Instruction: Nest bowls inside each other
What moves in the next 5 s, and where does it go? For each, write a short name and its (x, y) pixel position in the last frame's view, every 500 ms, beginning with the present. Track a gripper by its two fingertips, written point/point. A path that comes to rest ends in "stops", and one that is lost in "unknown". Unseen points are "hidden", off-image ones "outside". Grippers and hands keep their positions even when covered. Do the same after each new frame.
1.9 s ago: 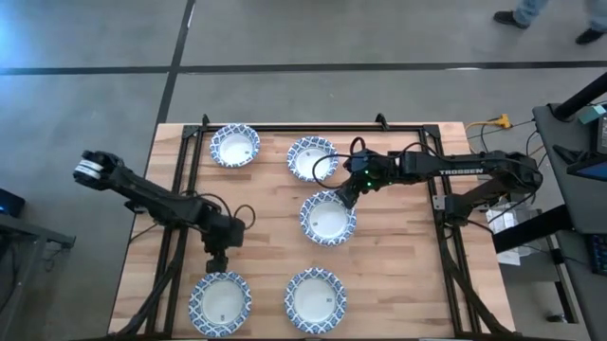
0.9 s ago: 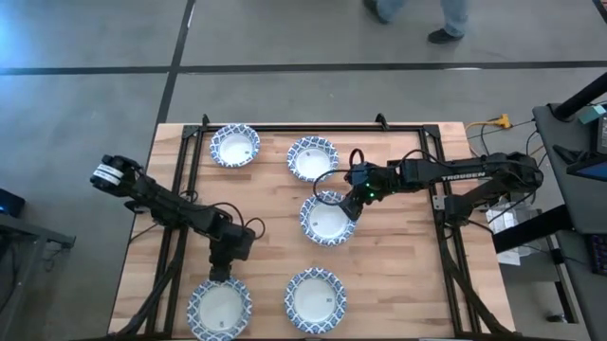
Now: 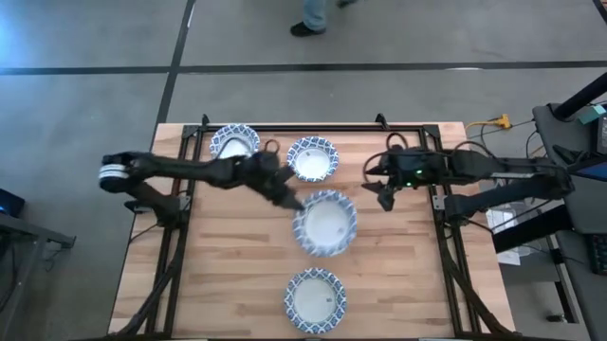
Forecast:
blue patterned paper bowl: (315, 300) (315, 300) (315, 300) (315, 300) (315, 300) (315, 300) (313, 301) (312, 301) (307, 292) (337, 208) (333, 213)
robot's left gripper: (304, 210)/(304, 210) (313, 206)/(313, 206) (310, 207)/(311, 207) (298, 201)/(306, 205) (276, 197)/(279, 207) (246, 215)/(247, 224) (237, 217)/(236, 227) (232, 215)/(230, 224) (234, 215)/(232, 225) (238, 219)/(238, 228) (243, 225)/(245, 235)
robot's right gripper: (362, 185)/(366, 174) (376, 187)/(380, 176) (375, 186)/(378, 176) (373, 186)/(376, 176) (376, 227)/(377, 220) (360, 267)/(363, 265) (338, 297)/(344, 295) (331, 294)/(338, 292) (329, 278)/(329, 278) (361, 203)/(361, 203) (357, 207)/(357, 207)

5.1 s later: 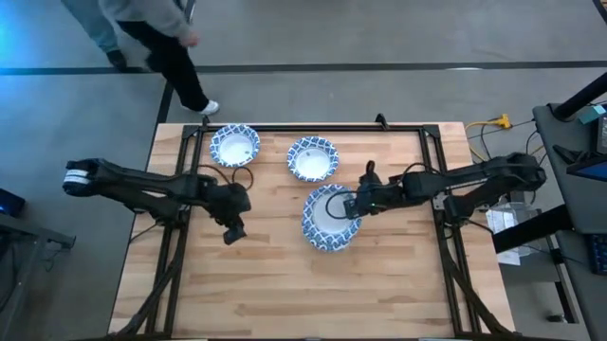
blue patterned paper bowl: (332, 214) (327, 220) (326, 224) stops
blue patterned paper bowl: (234, 146) (234, 146) (234, 146) (234, 146) (234, 146) (234, 146) (234, 146) (234, 147) (239, 152) (269, 178) (298, 204)
robot's left gripper: (243, 227)/(246, 236) (247, 233)/(251, 243) (266, 226)/(270, 236) (269, 186)/(268, 196) (235, 141)/(236, 148) (246, 158)/(251, 170) (243, 166)/(248, 177) (237, 162)/(240, 167) (242, 170)/(242, 170) (255, 206)/(255, 206) (278, 229)/(278, 229)
robot's right gripper: (354, 207)/(354, 207) (347, 213)/(347, 213) (346, 217)/(350, 215) (345, 210)/(353, 205) (349, 198)/(357, 192) (355, 196)/(363, 188) (360, 187)/(368, 178) (363, 182)/(371, 173) (367, 177)/(376, 170) (363, 181)/(372, 176) (359, 193)/(366, 187)

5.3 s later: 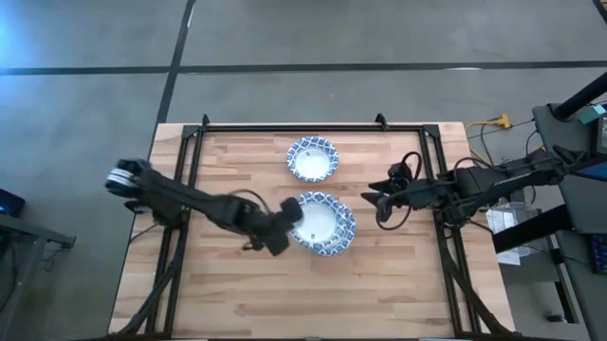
blue patterned paper bowl: (316, 220) (334, 222) (330, 226) stops
blue patterned paper bowl: (312, 159) (312, 159) (312, 159) (312, 159) (312, 159) (312, 159) (312, 159) (312, 159) (313, 159) (316, 157) (324, 187)
robot's left gripper: (293, 227)/(293, 227) (318, 230)/(318, 230) (310, 233)/(310, 233) (312, 230)/(306, 236) (304, 210)/(305, 222) (299, 190)/(303, 200) (273, 171)/(276, 180) (272, 176)/(273, 184) (273, 181)/(273, 188) stops
robot's right gripper: (362, 194)/(369, 186) (384, 189)/(391, 180) (402, 182)/(406, 174) (404, 186)/(407, 178) (399, 193)/(403, 186) (376, 179)/(379, 180) (359, 162)/(363, 167) (331, 166)/(338, 170) (326, 164)/(331, 168) (335, 163)/(335, 163) (360, 195)/(360, 195)

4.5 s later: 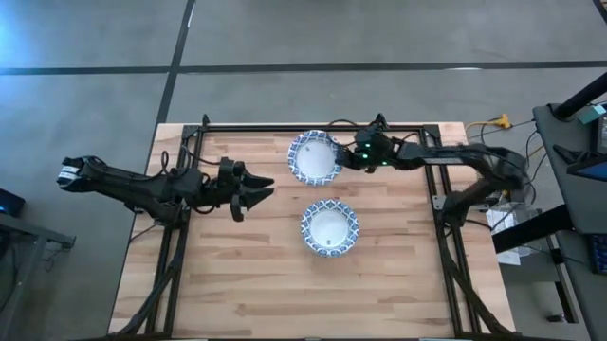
blue patterned paper bowl: (316, 157) (324, 187) (333, 218) (334, 225) stops
robot's left gripper: (273, 181)/(273, 189) (273, 182)/(274, 190) (273, 182)/(274, 190) (273, 183)/(274, 191) (273, 183)/(274, 191) (260, 160)/(257, 168) (246, 120)/(242, 129) (202, 117)/(201, 123) (174, 133)/(174, 133) (196, 151)/(196, 151) (227, 168)/(227, 168)
robot's right gripper: (335, 163)/(335, 163) (360, 195)/(360, 195) (356, 215)/(356, 215) (348, 216)/(353, 215) (348, 208)/(355, 204) (329, 208)/(327, 200) (361, 155)/(359, 142) (401, 148)/(401, 148) (442, 146)/(442, 145) (444, 154)/(444, 153) (406, 178)/(406, 178)

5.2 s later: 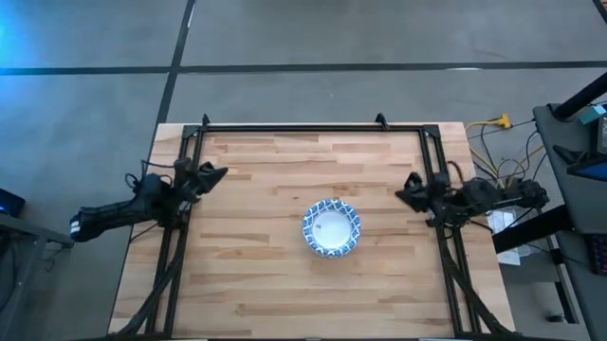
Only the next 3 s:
robot's left gripper: (233, 172)/(233, 172) (242, 187)/(242, 187) (245, 189)/(245, 189) stops
robot's right gripper: (396, 191)/(396, 191) (383, 205)/(383, 205) stops

